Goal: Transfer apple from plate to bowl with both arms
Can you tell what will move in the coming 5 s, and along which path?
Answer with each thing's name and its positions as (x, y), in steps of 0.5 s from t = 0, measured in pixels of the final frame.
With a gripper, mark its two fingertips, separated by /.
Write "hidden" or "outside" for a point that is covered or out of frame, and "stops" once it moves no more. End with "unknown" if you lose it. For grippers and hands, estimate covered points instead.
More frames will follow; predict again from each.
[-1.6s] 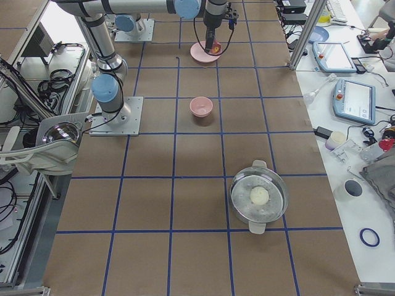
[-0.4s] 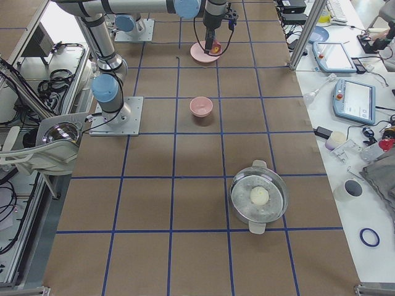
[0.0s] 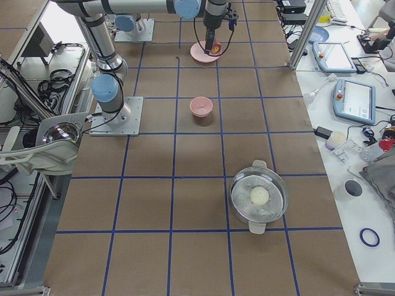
red-yellow apple: (215, 47) (215, 47) (215, 47) (215, 47) hidden hidden hidden (215, 47) (217, 40) (219, 33) (221, 27)
pink bowl: (201, 107) (201, 107) (201, 107) (201, 107) (201, 107) (201, 107) (201, 107) (201, 107) (204, 105) (206, 103) (208, 99)
robot's left gripper: outside outside outside outside (213, 1)/(220, 8) (212, 28)/(219, 35) (212, 38)/(219, 45) (213, 42)/(220, 49) (216, 39)/(221, 45) (220, 29)/(225, 34) (220, 22)/(225, 27)
robot's right gripper: (208, 40)/(207, 53) (208, 40)/(207, 54) (209, 41)/(207, 54) (209, 41)/(208, 54) (212, 46)/(211, 61) (223, 76)/(223, 91) (220, 95)/(221, 110) (209, 103)/(210, 118) (200, 108)/(203, 121) (204, 113)/(204, 118) (211, 107)/(211, 108)

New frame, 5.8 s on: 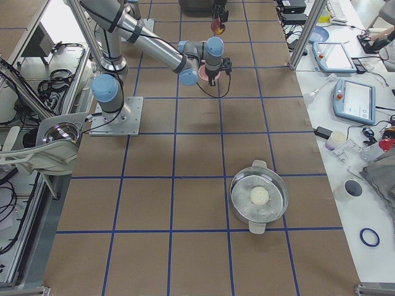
red-yellow apple: (218, 27) (217, 31) (215, 37) (211, 51) (208, 63) (206, 70) (205, 74) stops
robot's left gripper: (217, 22)/(223, 28) (216, 27)/(222, 32) (214, 32)/(221, 37) (211, 46)/(220, 50) (204, 60)/(213, 64) (203, 66)/(212, 71) (202, 70)/(211, 75) (203, 67)/(214, 73) (214, 41)/(224, 47) (218, 1)/(223, 8) outside
robot's right gripper: (211, 83)/(211, 84) (207, 85)/(207, 85) (214, 80)/(215, 91) (223, 77)/(224, 90) (223, 69)/(223, 83) (223, 71)/(223, 84) (224, 66)/(224, 79) (224, 62)/(224, 75) (218, 59)/(218, 72) (213, 47)/(213, 61) (208, 45)/(207, 58)

